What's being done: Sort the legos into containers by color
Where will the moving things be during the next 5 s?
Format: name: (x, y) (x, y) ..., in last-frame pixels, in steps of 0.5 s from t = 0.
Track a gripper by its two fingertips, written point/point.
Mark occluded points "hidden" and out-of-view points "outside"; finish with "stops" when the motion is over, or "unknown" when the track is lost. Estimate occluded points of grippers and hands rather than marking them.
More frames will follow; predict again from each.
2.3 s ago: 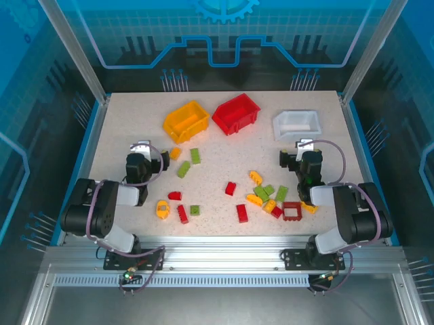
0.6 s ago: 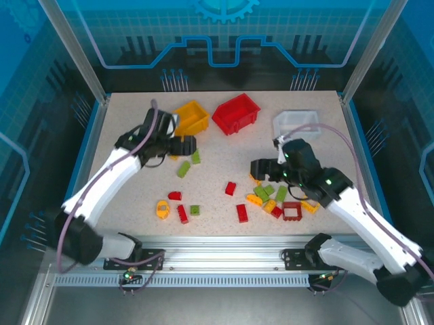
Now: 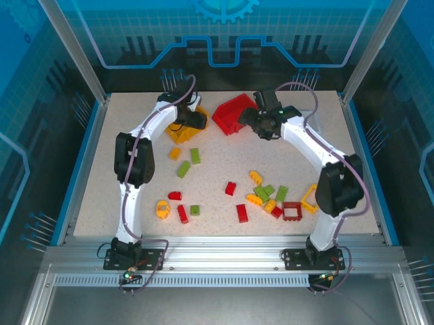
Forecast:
yellow bin: (186, 121) (186, 122) (183, 126) (184, 141) (187, 137) (189, 135) stops
red bin: (236, 114) (236, 114) (237, 116) (229, 133) (228, 138) stops
translucent white bin: (297, 126) (297, 126) (297, 126) (297, 126) (297, 126) (297, 126) (297, 126) (296, 127) (290, 130) (278, 135) (267, 141)
long green lego brick: (195, 156) (195, 156) (195, 156) (200, 165) (202, 169) (203, 170) (203, 170) hidden hidden hidden hidden
small yellow lego brick: (175, 154) (175, 154) (175, 154) (175, 163) (176, 166) (176, 167) (176, 167) hidden hidden hidden (176, 167)
robot's left gripper: (186, 122)/(201, 125) (189, 128)/(198, 130) (193, 130)/(196, 131) (195, 145)/(199, 144) (198, 143)/(201, 142) (198, 137)/(206, 136) (196, 135)/(211, 132) (240, 162)/(257, 167) (236, 159)/(253, 163) (220, 169)/(237, 174) (222, 172)/(241, 177)
robot's right gripper: (244, 121)/(260, 131) (243, 114)/(255, 124) (244, 120)/(250, 124) (240, 136)/(244, 136) (242, 142)/(246, 142) (235, 132)/(243, 132) (282, 119)/(296, 127) (300, 127)/(308, 140) (302, 132)/(304, 135) (275, 136)/(278, 136) (279, 137)/(295, 140)

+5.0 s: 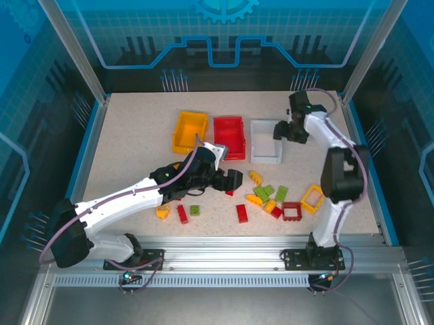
yellow lego frame: (314, 198) (314, 198) (314, 198) (300, 174) (276, 134) (264, 137) (264, 141) stops
red lego frame: (292, 211) (292, 211) (292, 211) (292, 211) (292, 211) (292, 211) (292, 211) (292, 211) (292, 211) (293, 212) (280, 199)
robot's left gripper: (222, 172)/(241, 177) (256, 196)/(273, 206) (261, 201)/(278, 210) (260, 199)/(277, 208) (233, 158)/(253, 160) (228, 153)/(248, 153) (231, 158)/(251, 159) (258, 180)/(274, 184) (275, 204)/(286, 207) (279, 207)/(287, 209) (285, 206)/(289, 207)
robot's right gripper: (278, 137)/(294, 140) (323, 185)/(334, 199) (316, 196)/(323, 204) (318, 188)/(320, 190) (283, 133)/(284, 133) (269, 134)/(270, 134) (265, 134)/(272, 134) (288, 130)/(299, 132) (327, 182)/(339, 188) (326, 187)/(338, 193) (326, 188)/(338, 195)

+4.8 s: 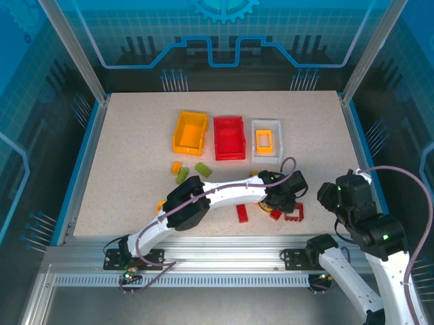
red lego frame: (294, 212) (259, 180) (225, 149) (197, 124) (193, 125) (195, 129) (194, 131) stops
robot's left gripper: (283, 207)/(287, 208) (288, 206)/(288, 206) (267, 169)/(267, 169) (183, 121)/(184, 121) (186, 122)/(186, 122) (186, 127)/(186, 127) (185, 126)/(190, 127) (184, 120)/(195, 120) (221, 168)/(239, 171) (233, 189)/(249, 194) (231, 187)/(248, 191)
robot's right gripper: (326, 188)/(338, 194) (326, 188)/(338, 195) (307, 174)/(317, 177) (228, 151)/(239, 149) (214, 140)/(225, 139) (217, 142)/(228, 141) (218, 145)/(228, 144) (247, 153)/(259, 154) (279, 180)/(293, 185) (278, 189)/(291, 194) (280, 192)/(287, 195)

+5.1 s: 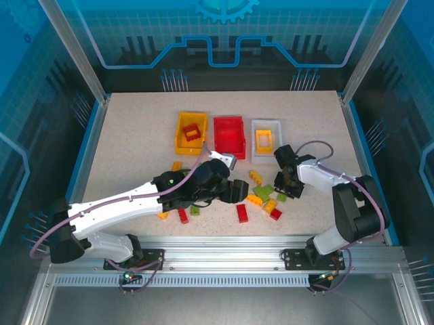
long green lego brick: (283, 194) (244, 153) (227, 138) hidden hidden hidden (228, 139) stops
robot's left gripper: (228, 184)/(245, 188) (191, 158)/(210, 156) (187, 149)/(206, 146) (175, 171)/(194, 169) (166, 191)/(182, 182) (171, 201)/(181, 188) (174, 201)/(180, 191) (173, 195)/(176, 191) (182, 151)/(187, 147) (188, 130)/(192, 128) (184, 131)/(196, 126)
robot's right gripper: (281, 191)/(286, 194) (238, 142)/(244, 142) (224, 132)/(231, 132) (223, 128)/(234, 129) (214, 183)/(227, 178) (217, 189)/(231, 183) (214, 187)/(227, 181) (216, 187)/(229, 182) (224, 176)/(238, 173) (221, 163)/(235, 161) (222, 164)/(236, 162)

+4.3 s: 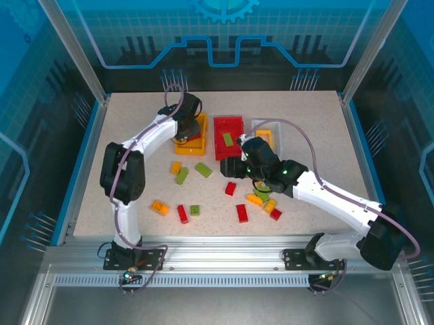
rounded yellow printed lego: (160, 208) (160, 208) (160, 208) (160, 208) hidden hidden hidden (266, 141) stops
robot's left gripper: (185, 134)/(190, 132) (186, 132)/(197, 128) (174, 128)/(186, 121) (132, 181)/(146, 170) (122, 204)/(136, 192) (138, 193)/(152, 182) (203, 173)/(217, 168) (218, 171)/(234, 168) (206, 174)/(223, 170) (193, 179)/(208, 170) (196, 174)/(208, 165)
robot's right gripper: (223, 163)/(238, 162) (221, 163)/(235, 162) (219, 174)/(234, 170) (163, 218)/(177, 202) (156, 214)/(165, 204) (177, 192)/(183, 187) (258, 138)/(266, 138) (261, 137)/(271, 138) (256, 126)/(271, 126) (236, 179)/(253, 172) (236, 178)/(253, 171)

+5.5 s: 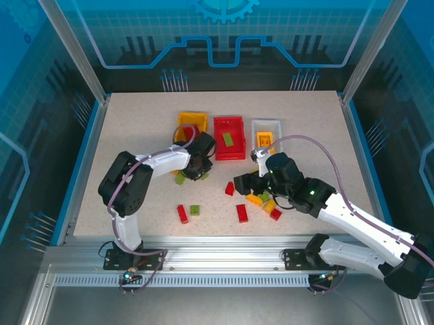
long green lego brick: (228, 139) (228, 139) (226, 140) (223, 140) (220, 140) (218, 140) (218, 140) hidden hidden (218, 140) (218, 140)
long green lego brick: (201, 172) (217, 152) (229, 135) stops
long curved yellow lego brick: (256, 177) hidden (256, 177) hidden hidden hidden (256, 176) (262, 149) (264, 130) (258, 134) (258, 134)
robot's left gripper: (198, 175)/(203, 170) (217, 145)/(224, 142) (224, 132)/(232, 129) (223, 135)/(234, 132) (212, 139)/(223, 134) (194, 176)/(206, 171) (208, 177)/(220, 174) (222, 173)/(235, 172) (235, 166)/(249, 166) (232, 172)/(247, 172) (223, 185)/(241, 186)
robot's right gripper: (236, 178)/(253, 172) (249, 164)/(266, 162) (247, 146)/(264, 148) (247, 148)/(263, 150) (242, 175)/(259, 172) (250, 179)/(268, 175) (250, 176)/(258, 174) (264, 147)/(269, 146) (263, 125)/(268, 126) (259, 127)/(271, 128) (249, 173)/(266, 170)

